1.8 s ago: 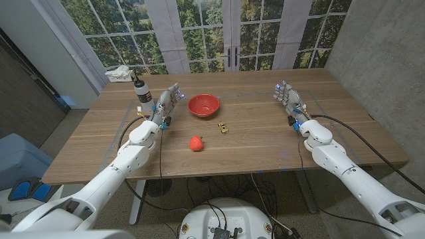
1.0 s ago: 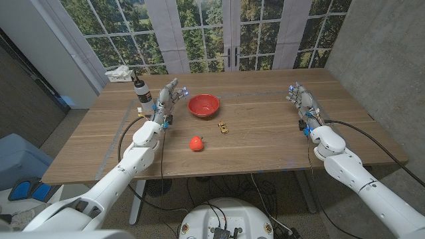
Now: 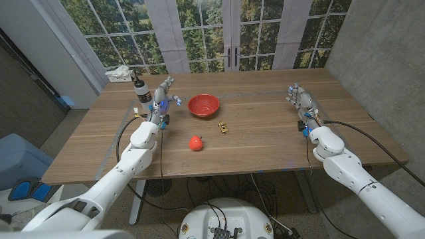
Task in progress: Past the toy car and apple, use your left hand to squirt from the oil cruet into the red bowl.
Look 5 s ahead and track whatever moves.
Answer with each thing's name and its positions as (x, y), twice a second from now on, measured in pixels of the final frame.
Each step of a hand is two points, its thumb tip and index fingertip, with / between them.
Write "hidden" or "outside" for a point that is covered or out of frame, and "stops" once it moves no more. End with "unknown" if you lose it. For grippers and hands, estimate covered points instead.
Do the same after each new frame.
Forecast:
left robot hand: (169, 77)/(173, 80) (168, 80)/(172, 83) (167, 83)/(171, 86) (167, 88)/(168, 91) (165, 93)/(160, 94) (158, 97)/(151, 97) (153, 102)/(139, 101) (150, 104)/(128, 104) (148, 103)/(123, 102) (149, 99)/(124, 98) (151, 97)/(123, 97)
right robot hand: (296, 84)/(290, 88) (293, 85)/(288, 89) (291, 85)/(286, 89) (290, 86)/(284, 90) (288, 87)/(283, 91) (286, 87)/(281, 92) (284, 88)/(279, 92) (281, 87)/(275, 91) (275, 87)/(269, 92) (270, 88)/(264, 93) (269, 89)/(263, 94)

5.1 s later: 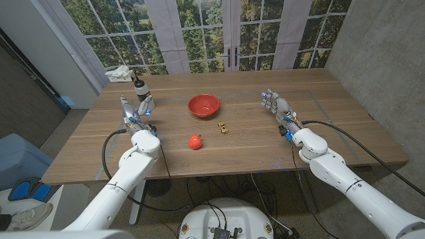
left robot hand: (151, 96)/(123, 97) (152, 96)/(125, 97) (153, 97)/(128, 97) (155, 97)/(130, 97) (154, 97)/(132, 97) (153, 98)/(134, 96) (153, 97)/(138, 95) (153, 95)/(141, 93) stops

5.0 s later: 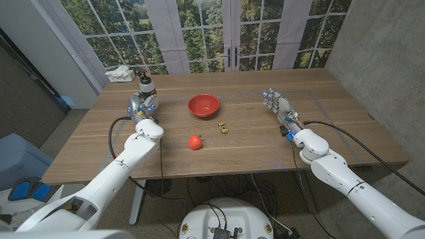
translucent oil bottle with black nozzle: (149, 92) (153, 91) (159, 90) (164, 88) (167, 86) (169, 84) (170, 83) stops
left robot hand: (155, 96)/(143, 92) (159, 95)/(146, 91) (164, 94)/(152, 89) (168, 92)/(157, 87) (171, 91)/(161, 84) (172, 90)/(165, 81) (173, 90)/(168, 79) (174, 90)/(170, 78) stops

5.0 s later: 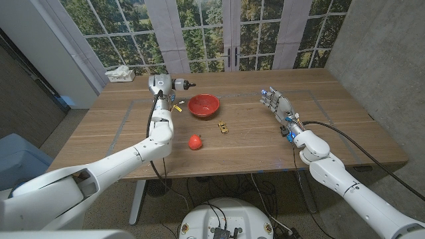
translucent oil bottle with black nozzle: (173, 84) (173, 84) (176, 83) (178, 84) (181, 85) (182, 85) stops
left robot hand: (173, 93)/(172, 79) (172, 93)/(173, 80) (174, 92)/(177, 79) (176, 93)/(180, 80) (179, 93)/(183, 80) (180, 94)/(184, 81) (182, 94)/(186, 81) (183, 95)/(187, 82) (183, 94)/(187, 81) stops

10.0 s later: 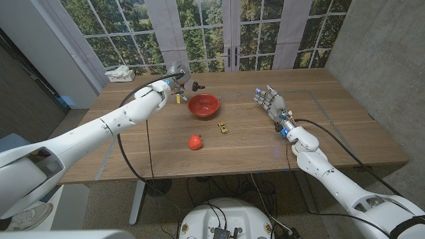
translucent oil bottle with black nozzle: (184, 82) (184, 82) (181, 82) (181, 81) (180, 79) (177, 78) (172, 77) (165, 77) (159, 79) (154, 81) (152, 84)
left robot hand: (182, 90)/(189, 75) (181, 90)/(189, 76) (179, 90)/(188, 76) (178, 90)/(187, 75) (177, 89)/(186, 74) (176, 88)/(183, 73) (172, 87)/(175, 71) (167, 88)/(165, 72) (163, 90)/(157, 74) (159, 91)/(151, 76) (158, 93)/(146, 80)
right robot hand: (268, 86)/(257, 90) (268, 85)/(258, 89) (268, 84)/(258, 88) (268, 83)/(258, 88) (268, 82)/(258, 87) (268, 81)/(257, 86) (267, 80)/(257, 84) (266, 78)/(256, 82) (264, 76)/(254, 81) (262, 75)/(253, 80) (260, 75)/(251, 80)

